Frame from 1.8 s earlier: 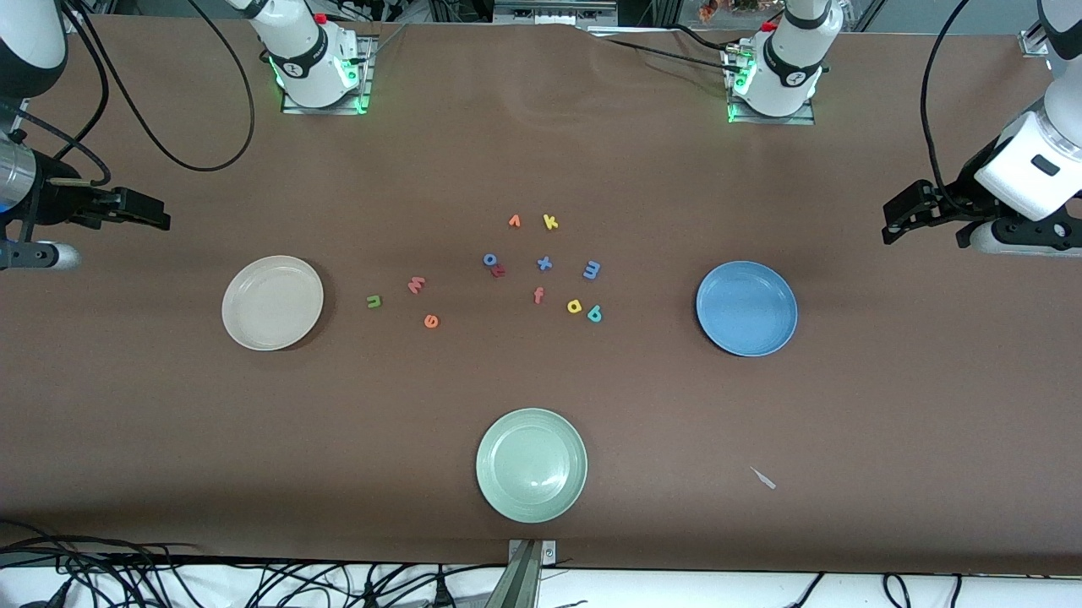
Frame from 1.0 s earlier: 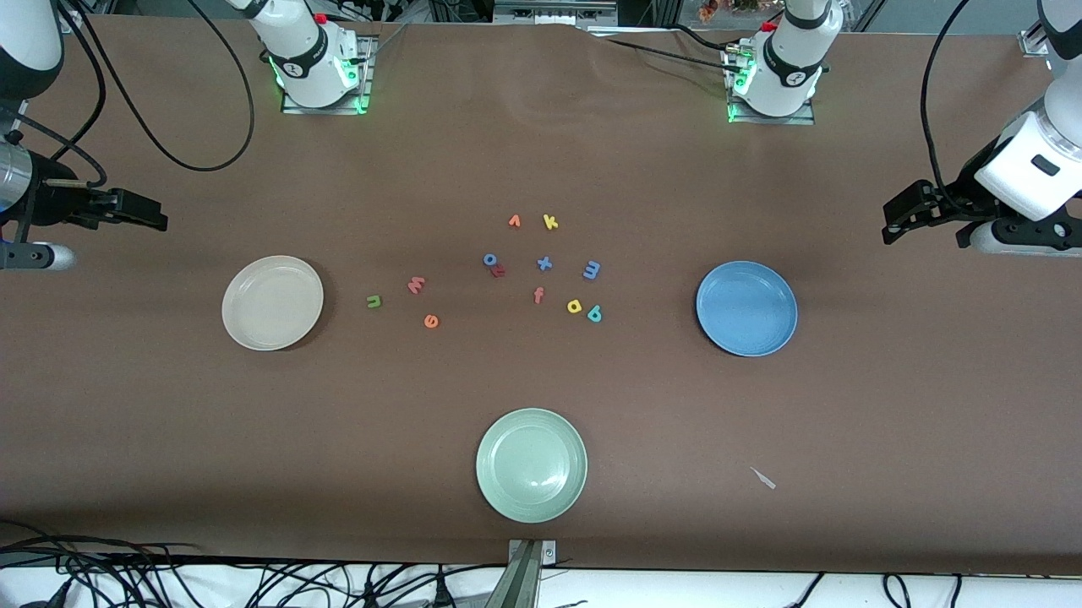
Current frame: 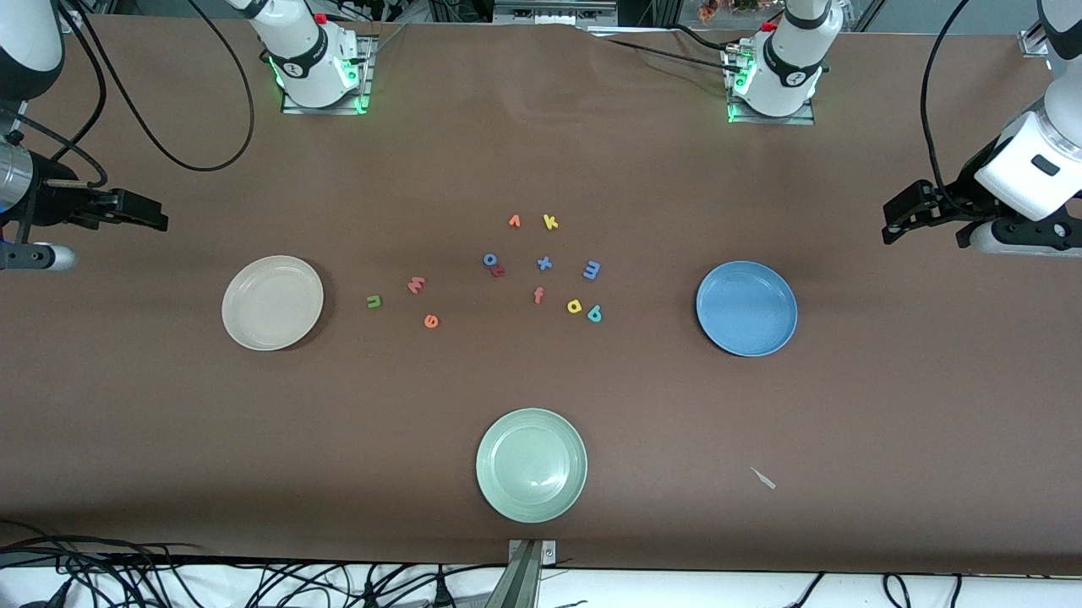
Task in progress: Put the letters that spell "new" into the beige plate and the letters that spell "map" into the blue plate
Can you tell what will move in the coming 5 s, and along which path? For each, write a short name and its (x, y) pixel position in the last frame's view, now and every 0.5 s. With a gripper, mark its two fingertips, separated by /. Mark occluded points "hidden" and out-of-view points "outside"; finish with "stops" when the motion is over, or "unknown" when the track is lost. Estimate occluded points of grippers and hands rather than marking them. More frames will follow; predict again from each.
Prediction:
robot's right gripper: (102, 224)/(164, 225) (101, 225)/(163, 226) (93, 240)/(156, 241) (90, 240)/(154, 242) (90, 240)/(154, 242) (90, 241)/(154, 242) (90, 241)/(154, 242) (90, 241)/(154, 242) (90, 241)/(154, 242) (90, 241)/(154, 242) (122, 251)/(184, 250)

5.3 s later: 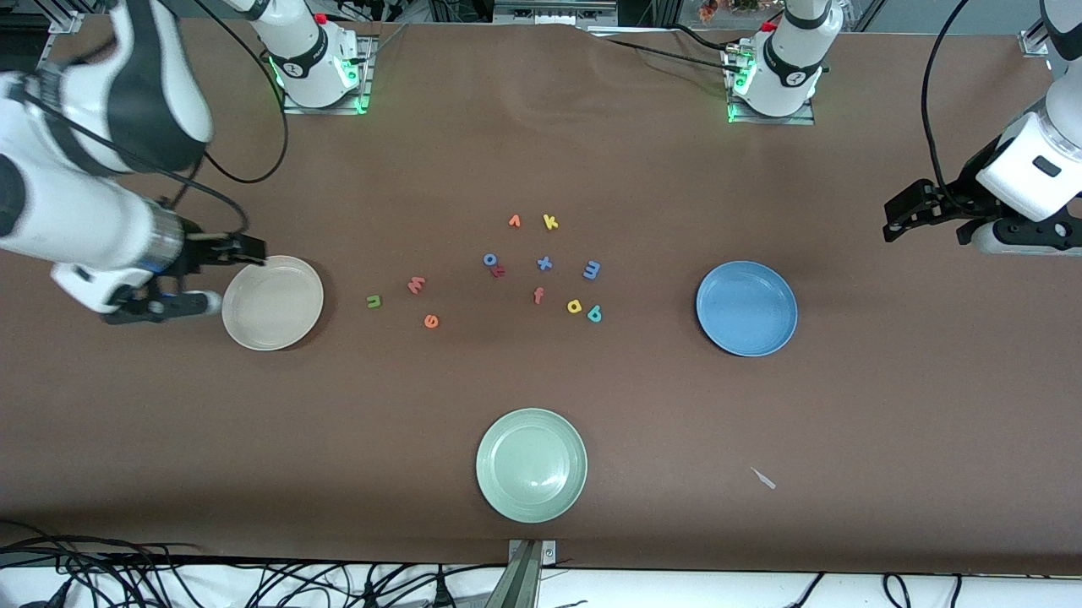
robot's left gripper: (888, 234)/(956, 235) (888, 234)/(956, 235) (885, 234)/(954, 235) (837, 231)/(903, 238) (720, 245)/(774, 262) (623, 246)/(670, 261) (584, 238)/(627, 246) (572, 246)/(613, 254) (569, 257)/(608, 267) (582, 265)/(600, 271) (620, 281)/(632, 286)
robot's right gripper: (203, 268)/(261, 261) (292, 296)/(343, 290) (322, 310)/(368, 305) (348, 304)/(391, 302) (353, 298)/(393, 296) (362, 298)/(390, 296) (367, 298)/(384, 297) (369, 299)/(381, 299) (318, 301)/(331, 302) (278, 302)/(296, 303) (297, 307)/(342, 311)

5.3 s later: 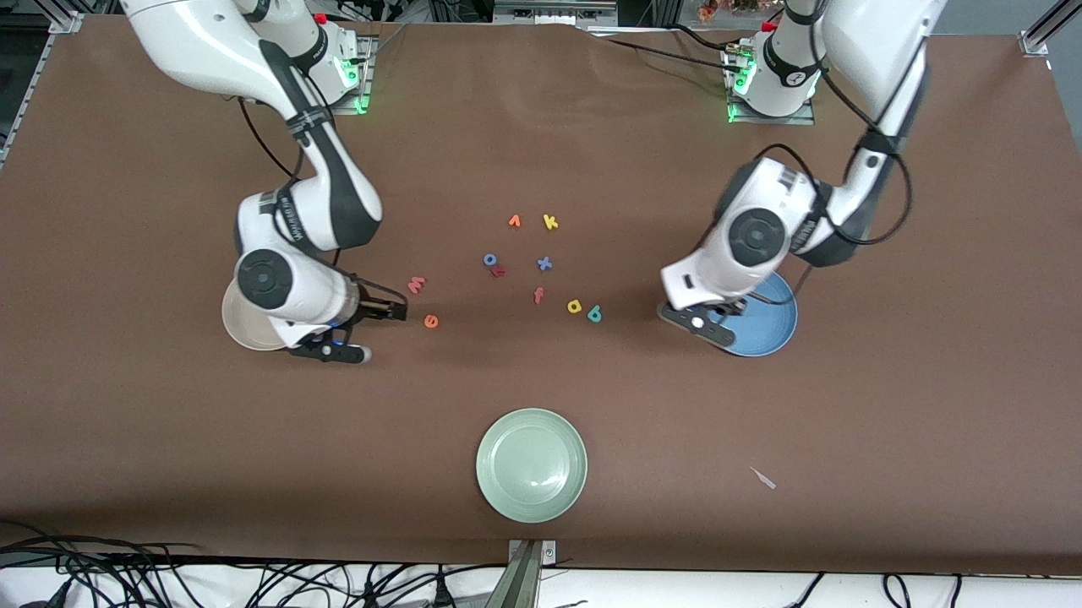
orange letter e: (431, 321) (431, 321) hidden hidden hidden hidden hidden hidden hidden hidden (282, 296)
robot's left gripper: (689, 297)/(701, 303) (720, 299)/(746, 313) (675, 296)/(721, 310) (624, 305)/(669, 295) (642, 322)/(680, 300) (596, 326)/(622, 293) (588, 325)/(610, 294) (586, 323)/(605, 295) (586, 319)/(598, 301) (588, 318)/(597, 305) (597, 327)/(605, 314)
robot's right gripper: (351, 309)/(396, 315) (405, 312)/(446, 322) (413, 313)/(453, 324) (424, 317)/(445, 323) (429, 319)/(441, 323) (387, 314)/(400, 316) (307, 303)/(320, 304) (271, 297)/(293, 298) (297, 290)/(338, 305) (355, 278)/(391, 305) (393, 275)/(423, 304)

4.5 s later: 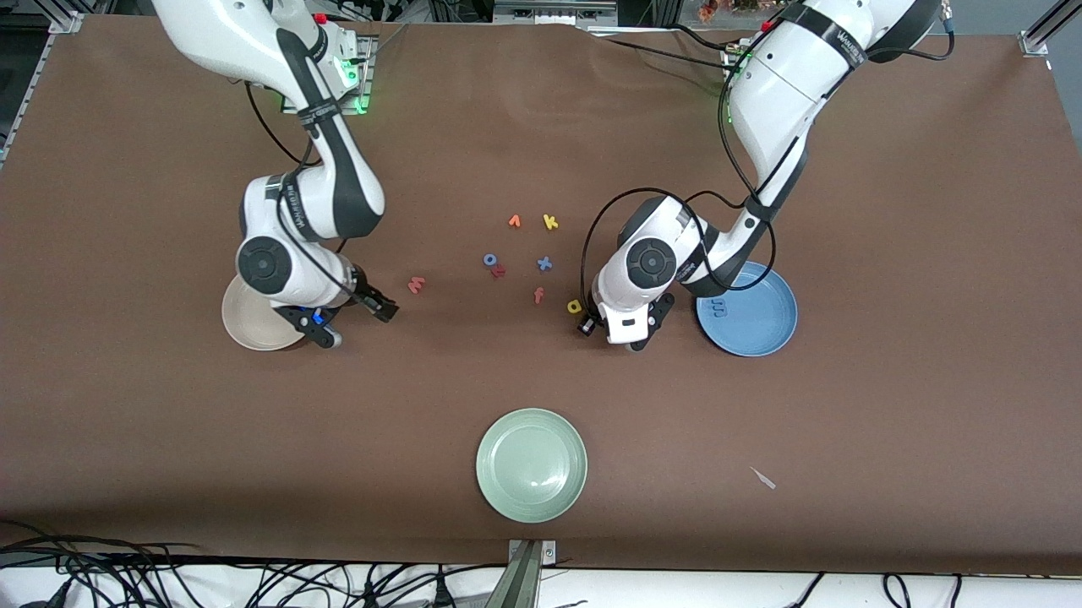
red letter w: (416, 284) (416, 284) (416, 284) (416, 284) (416, 284) hidden hidden hidden (276, 311) stops
robot's left gripper: (588, 318)/(597, 304) (597, 327)/(605, 314) (654, 325)/(667, 314) (720, 309)/(737, 305) (765, 302)/(783, 300) (742, 306)/(788, 302) (660, 300)/(705, 290) (583, 314)/(621, 294) (559, 312)/(595, 291) stops
robot's right gripper: (355, 278)/(390, 305) (393, 275)/(423, 304) (388, 276)/(414, 303) (401, 273)/(425, 298) (410, 277)/(425, 293) (413, 281)/(422, 291) (410, 279)/(419, 287) (308, 285)/(320, 289) (261, 296)/(273, 299) (261, 286)/(303, 294) (264, 255)/(315, 260)

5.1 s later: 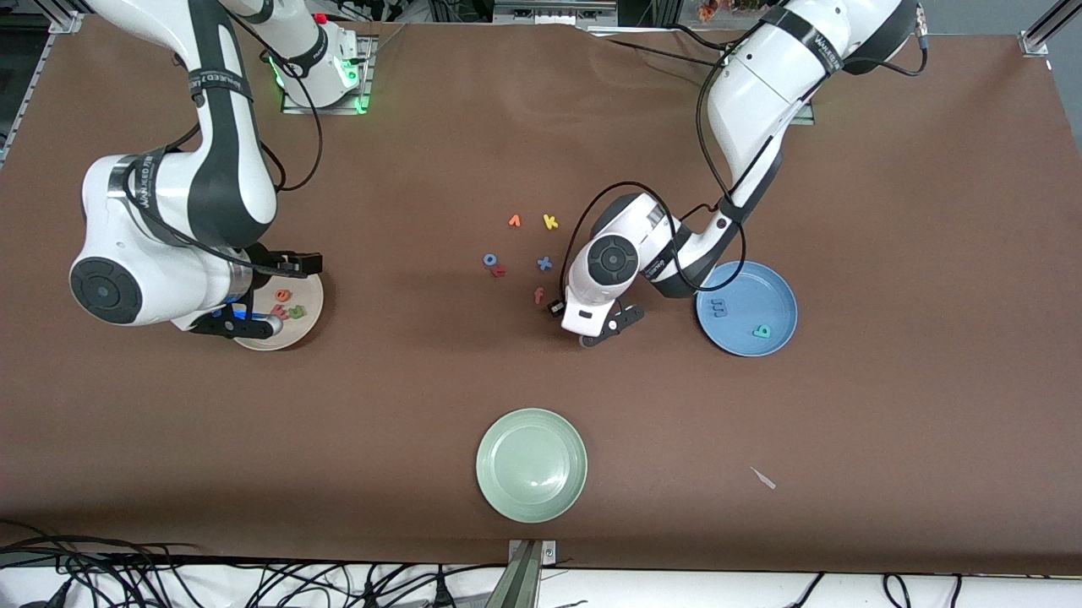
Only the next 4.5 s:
robot's left gripper: (567, 305)/(585, 294) (574, 307)/(585, 301) (619, 315)/(631, 309) (733, 324)/(746, 322) (737, 314)/(751, 313) (732, 318)/(769, 321) (759, 328)/(813, 332) (830, 279)/(898, 286) (847, 231)/(915, 240) (852, 233)/(920, 242)
robot's right gripper: (265, 254)/(316, 258) (245, 255)/(300, 253) (137, 210)/(201, 211) (132, 214)/(196, 209) stops

